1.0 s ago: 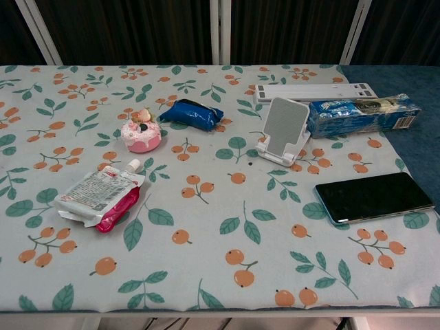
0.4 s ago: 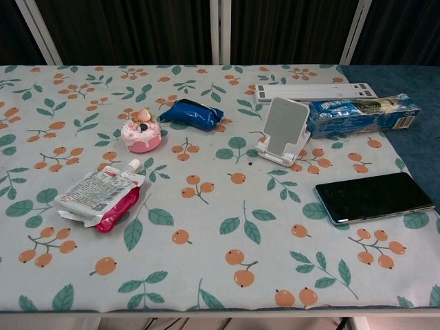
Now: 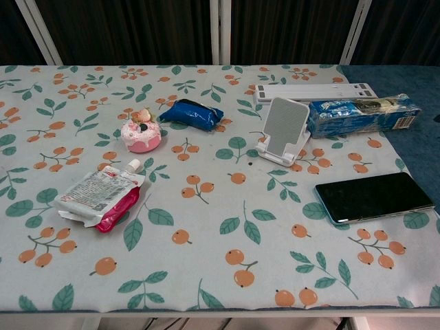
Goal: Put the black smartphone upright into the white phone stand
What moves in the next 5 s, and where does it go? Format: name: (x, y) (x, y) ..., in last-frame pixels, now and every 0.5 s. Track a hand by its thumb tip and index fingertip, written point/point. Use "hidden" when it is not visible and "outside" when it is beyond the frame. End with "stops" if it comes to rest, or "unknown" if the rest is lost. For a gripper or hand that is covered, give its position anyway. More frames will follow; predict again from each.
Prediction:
black smartphone: (373, 197) (373, 197) (373, 197) (373, 197) (373, 197) (372, 194) (376, 180) (384, 152) (377, 74) (341, 65) (311, 73)
five-fingered robot hand: (439, 192)/(434, 120) (423, 210)/(363, 135) (401, 221)/(347, 155) (397, 222)/(348, 163) (396, 220)/(354, 175) (394, 215)/(358, 174) (398, 201)/(362, 160) (407, 175)/(370, 130) (415, 82)/(366, 43) (375, 59)/(320, 44) (343, 68)/(287, 58)

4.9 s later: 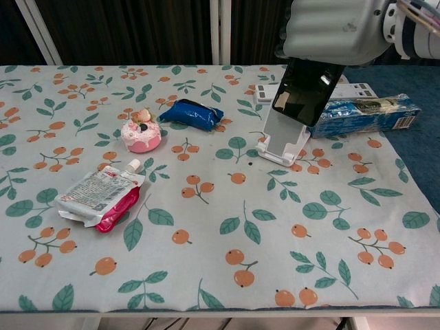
black smartphone: (314, 71) (296, 83) (296, 90) (293, 98) (288, 104) (287, 104) (288, 105) (290, 106) (293, 106) stops
five-fingered robot hand: (347, 65)/(291, 55) (326, 79)/(273, 72) (323, 90)/(272, 82) (318, 100)/(269, 92) (313, 107)/(264, 97) (311, 108)/(263, 97) (312, 108)/(263, 98) (316, 111)/(259, 100) (320, 111)/(244, 99) (330, 83)/(253, 59) (342, 43)/(285, 0)

